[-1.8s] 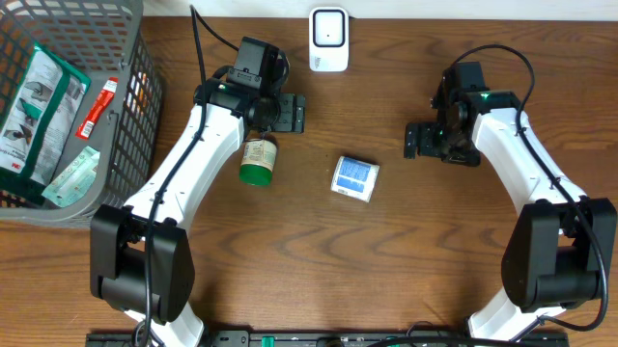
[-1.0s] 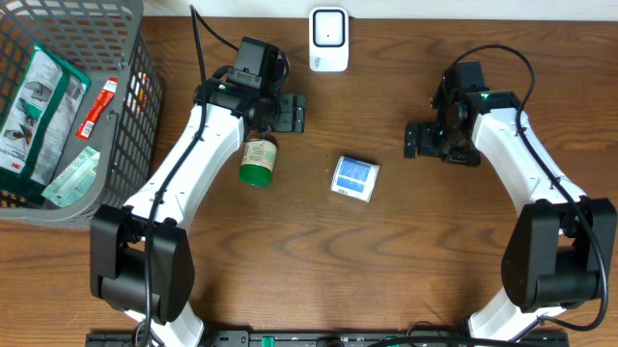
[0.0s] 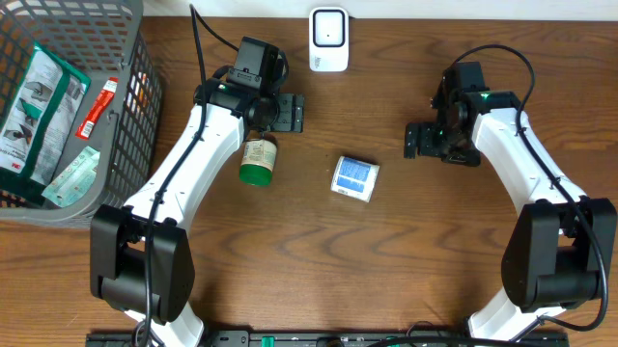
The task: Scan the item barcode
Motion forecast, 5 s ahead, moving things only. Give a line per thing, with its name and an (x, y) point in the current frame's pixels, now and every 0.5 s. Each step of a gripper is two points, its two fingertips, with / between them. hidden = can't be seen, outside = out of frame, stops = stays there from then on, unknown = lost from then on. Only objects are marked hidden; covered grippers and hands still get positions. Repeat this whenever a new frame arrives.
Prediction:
red stick sachet: (98, 108) (98, 108) (98, 108) (98, 108) (98, 108) (98, 108) (96, 107) (95, 105) (20, 40) (81, 33) (218, 91)
robot's left gripper: (262, 114)/(299, 115) (212, 65)/(254, 62) outside outside/(7, 6) (43, 89)/(75, 83) (63, 109)/(94, 109) (80, 124)/(105, 124) (91, 123)/(93, 123) (15, 53)/(19, 53) (77, 58)/(81, 57) (225, 119)/(228, 119)

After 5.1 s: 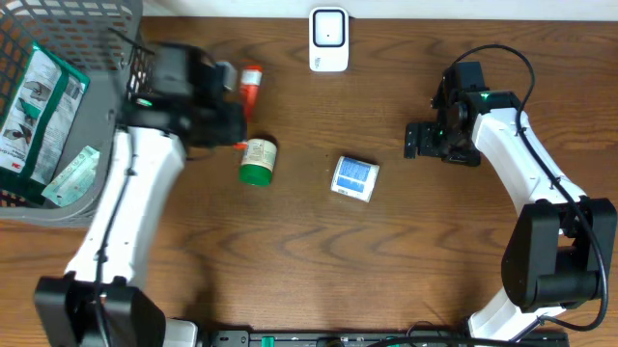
red stick sachet: (247, 105) (264, 121) (281, 137) (297, 153) stops
robot's left gripper: (242, 129)/(245, 128) (282, 153)/(285, 153) (279, 166)/(304, 167) (294, 143)/(296, 143) (291, 162)/(293, 162) (289, 168)/(290, 168) (288, 173)/(290, 173) (292, 151)/(294, 151) stops

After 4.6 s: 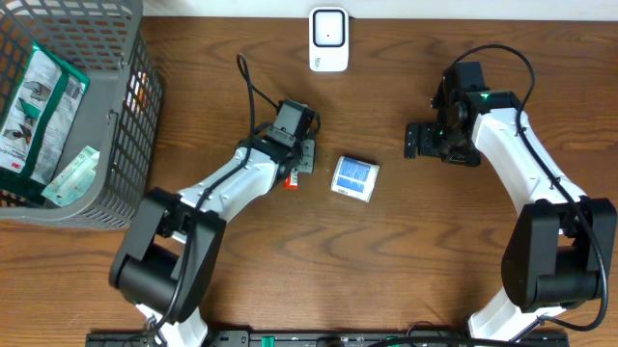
robot's left gripper: (295, 151)/(297, 151) (296, 153)/(298, 153) (296, 126)/(297, 126) (195, 34)/(197, 34) (19, 56)/(23, 53) (26, 132)/(51, 110) (52, 164)/(75, 143) (63, 180)/(83, 157) (68, 184)/(84, 161) (74, 175)/(85, 158) (45, 151)/(60, 123)

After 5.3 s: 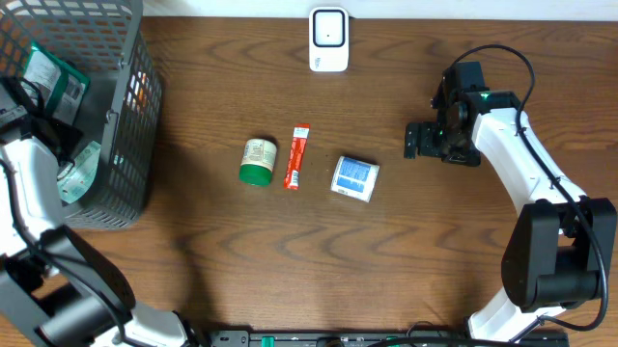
mint green wipes packet: (75, 174) (75, 175) (74, 175) (75, 168) hidden hidden hidden hidden hidden (37, 64) (113, 91)
robot's left gripper: (50, 173)/(68, 144) (61, 193)/(89, 166) (79, 193)/(104, 164) (81, 174)/(105, 145) (79, 192)/(105, 164) (92, 182)/(113, 156) (77, 176)/(98, 148) (99, 165)/(103, 159) (78, 141)/(80, 140) (18, 101)/(20, 100) (97, 112)/(98, 110)

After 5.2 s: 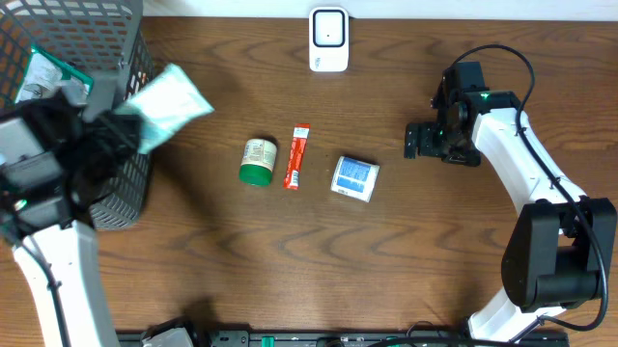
mint green wipes packet: (164, 109) (245, 133) (274, 142) (301, 141) (320, 147) (325, 154) (328, 158) stops
white tub with blue label: (355, 178) (355, 178) (355, 178) (355, 178) (355, 181) (352, 191) (347, 206) (342, 219) (336, 231) (330, 244) (320, 264)
green and white 3M package: (42, 126) (76, 143) stops
robot's left gripper: (145, 123)/(147, 122) (223, 137)/(225, 136) (256, 141)/(258, 141) (286, 138)/(288, 138) (300, 143)/(302, 143) (307, 154)/(309, 154) (307, 151)/(312, 150) (303, 148)/(319, 145) (308, 142)/(310, 142) (305, 142)/(306, 143) (299, 143)/(301, 143)

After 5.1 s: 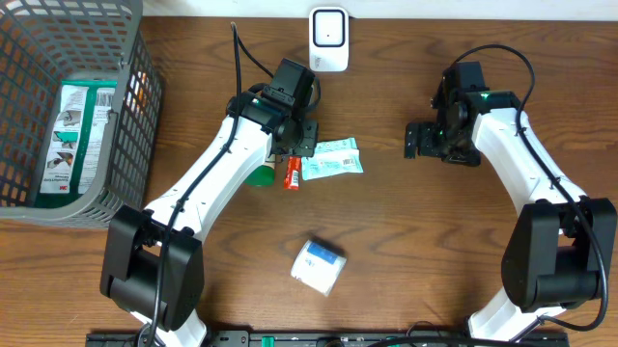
white tub with blue label: (318, 268) (303, 294) (297, 303) (295, 305) (295, 305) (295, 305) (296, 305) (301, 299) (318, 276) (328, 263) (332, 257)
robot's left gripper: (297, 142)/(298, 143) (291, 140)/(293, 140) (291, 140)/(293, 140) (261, 150)/(264, 150) (255, 213)/(257, 213) (235, 292)/(237, 292) (259, 312)/(261, 312) (276, 310)/(278, 310) (284, 280)/(286, 280) (251, 196)/(253, 196) (199, 146)/(201, 146)

